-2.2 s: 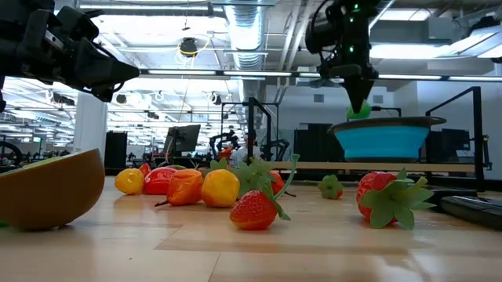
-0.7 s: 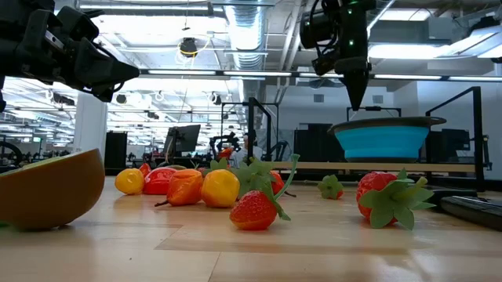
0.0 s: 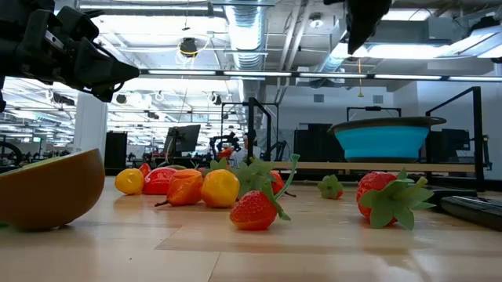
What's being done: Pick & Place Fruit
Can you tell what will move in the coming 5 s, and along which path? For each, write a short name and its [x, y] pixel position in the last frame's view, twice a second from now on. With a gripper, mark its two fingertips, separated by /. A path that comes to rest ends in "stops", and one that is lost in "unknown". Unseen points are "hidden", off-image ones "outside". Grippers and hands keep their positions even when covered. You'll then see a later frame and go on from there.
robot's left gripper: [138, 75]/[138, 75] [138, 76]/[138, 76] [138, 86]/[138, 86] stops
robot's right gripper: [349, 53]/[349, 53] [377, 37]/[377, 37] [423, 62]/[423, 62] [489, 47]/[489, 47] [483, 102]/[499, 107] outside outside outside outside outside outside

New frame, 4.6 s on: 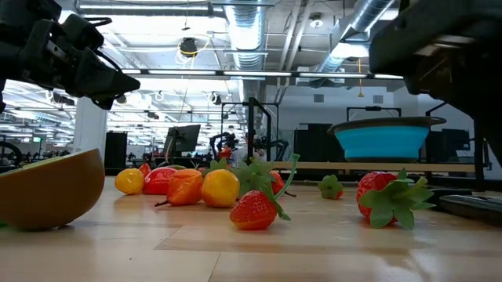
black-handled tool: [471, 206] [471, 206] [466, 206] [464, 193] [458, 144] [409, 95] [326, 89] [325, 100] [309, 121] [302, 137] [304, 154]
robot's right gripper: outside outside outside outside outside [421, 87]/[435, 87] [335, 85]/[342, 85] [341, 97]/[346, 97] [314, 127]/[320, 127] [303, 140]/[309, 141] [306, 154]/[312, 154]

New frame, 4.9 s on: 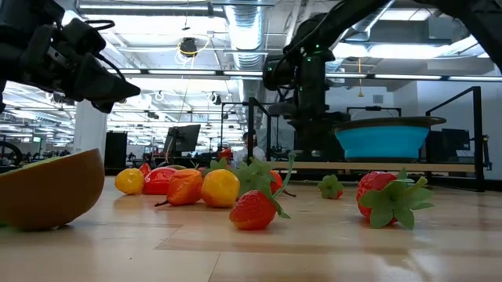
robot's right gripper: [306, 154]/[312, 155] [300, 154]/[316, 155] [293, 142]/[300, 143] [300, 119]/[300, 119] [292, 102]/[292, 102] [298, 59]/[298, 59] [301, 91]/[301, 91] [356, 111]/[356, 111] [391, 111]/[391, 111] [376, 71]/[376, 71] [366, 101]/[366, 101]

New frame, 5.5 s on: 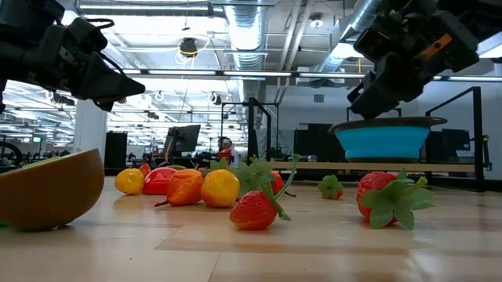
small strawberry with stem: [331, 188] [331, 188] [331, 188] [331, 188] [326, 187] [327, 187] [327, 187] [329, 187] [336, 188] [349, 187] [346, 186]
robot's right gripper: [352, 109]/[351, 110] [345, 133]/[326, 145] [329, 182]/[311, 189] [343, 197]/[323, 198] [337, 196]/[323, 196] [335, 192]/[316, 193] [328, 197]/[311, 198] [334, 200]/[322, 201] [332, 201]/[325, 201] [327, 160]/[326, 160] [330, 142]/[324, 144]

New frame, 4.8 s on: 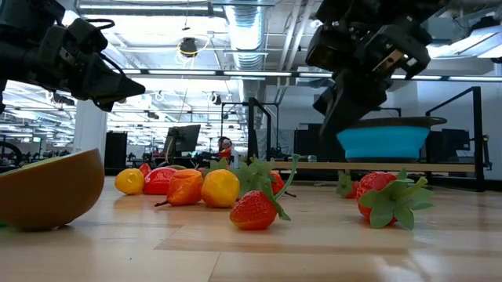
small strawberry with stem: [347, 186] [345, 186] hidden hidden hidden hidden hidden hidden hidden hidden [394, 167]
robot's right gripper: [324, 138]/[323, 138] [328, 158]/[317, 162] [330, 190]/[322, 190] [331, 183]/[323, 184] [373, 148]/[364, 152] [383, 174]/[375, 175] [384, 173]/[376, 175] [377, 177]/[368, 179] [376, 184]/[369, 185] [371, 184]/[371, 184] [372, 165]/[372, 165]

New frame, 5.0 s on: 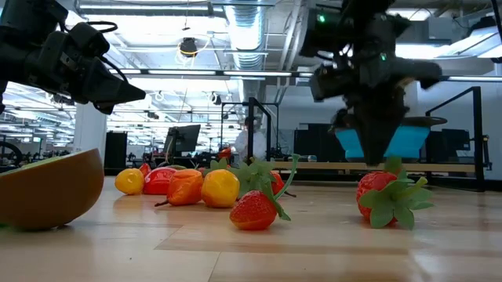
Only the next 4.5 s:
small strawberry with stem: [394, 167] [378, 121] [369, 102] [371, 113] hidden hidden hidden hidden hidden hidden
robot's right gripper: [372, 165]/[372, 165] [358, 108]/[358, 108] [353, 92]/[353, 92] [363, 118]/[363, 118] [354, 118]/[353, 118] [348, 108]/[348, 110] [318, 84]/[318, 84] [315, 81]/[315, 81] [284, 83]/[284, 83] [252, 97]/[252, 97]

